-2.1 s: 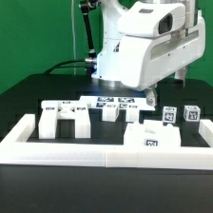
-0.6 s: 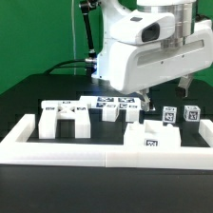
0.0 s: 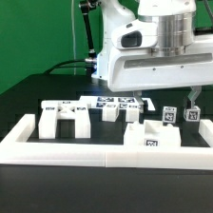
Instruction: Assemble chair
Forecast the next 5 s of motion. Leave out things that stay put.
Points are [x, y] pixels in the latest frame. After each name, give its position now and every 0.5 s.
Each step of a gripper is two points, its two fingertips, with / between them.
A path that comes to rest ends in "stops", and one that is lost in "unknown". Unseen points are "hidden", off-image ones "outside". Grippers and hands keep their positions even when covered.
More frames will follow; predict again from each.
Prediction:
white chair seat: [152, 137] [152, 137] [152, 137] [152, 137] [152, 137] [150, 137] [153, 137] [167, 138] [182, 139] [183, 143] [182, 143]
gripper: [148, 111]/[184, 108] [156, 118]/[193, 117] [158, 124]/[194, 123] [157, 136]/[193, 136] [165, 138]/[182, 138] [173, 138]/[175, 138] [176, 138]/[178, 138] [200, 137]/[202, 137] [202, 139]/[204, 139] [201, 143]/[207, 143] [176, 140]/[208, 139]

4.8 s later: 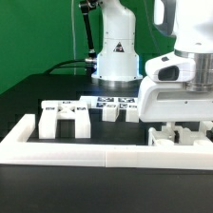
gripper: [186, 143]/[204, 142] [175, 127]/[211, 127] [153, 106]/[188, 105] [145, 107]/[180, 106] [128, 100]/[160, 99] [126, 101]/[158, 100] [119, 103]/[149, 101] [123, 104]/[153, 102] [121, 104]/[150, 102] [118, 105]/[147, 104] [121, 109]/[150, 108]

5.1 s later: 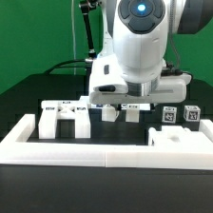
white chair leg: [132, 112] [132, 112] [132, 112] [133, 111] [138, 104] [143, 97] [146, 92] [149, 92] [153, 91] [168, 91] [188, 92]
gripper: [121, 109]/[150, 108] [122, 111]/[150, 110] [121, 113]/[149, 112] [124, 114]/[146, 113] [130, 114]/[142, 113] [134, 104]/[147, 103] [136, 93]/[150, 92] [144, 88]/[158, 87] [147, 89]/[162, 88] [166, 84]/[182, 84] [178, 86]/[193, 85]

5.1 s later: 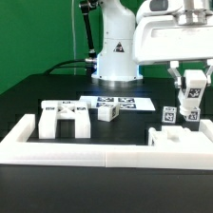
white chair leg: [192, 92] [200, 98] [207, 105] [210, 109] [208, 113] [206, 120] [206, 124] stops
gripper: [184, 87]/[200, 86] [193, 92]/[209, 91] [202, 98]/outside [205, 102]/outside [201, 107]/outside [201, 111]/outside [201, 117]/outside [199, 119]/outside [190, 119]/outside [191, 109]/outside [191, 112]/outside

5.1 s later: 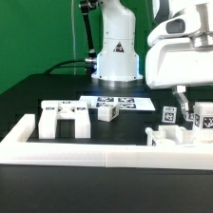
white chair seat: [182, 143] [182, 143] [182, 143] [185, 142] [187, 141] [189, 141] stops
white chair leg: [205, 125] [205, 125] [205, 125] [208, 124] stops
gripper: [193, 112]/outside [194, 111]/outside [192, 114]/outside [201, 114]/outside [202, 114]/outside [203, 113]/outside [204, 112]/outside [203, 112]/outside [195, 112]/outside [196, 114]/outside [202, 114]/outside

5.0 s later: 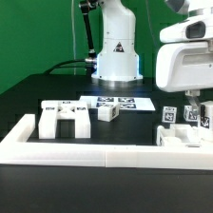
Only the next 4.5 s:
gripper: [202, 114]/outside [207, 114]/outside [205, 114]/outside [204, 113]/outside [206, 112]/outside [199, 111]/outside [197, 113]/outside [198, 114]/outside [197, 114]/outside [206, 114]/outside

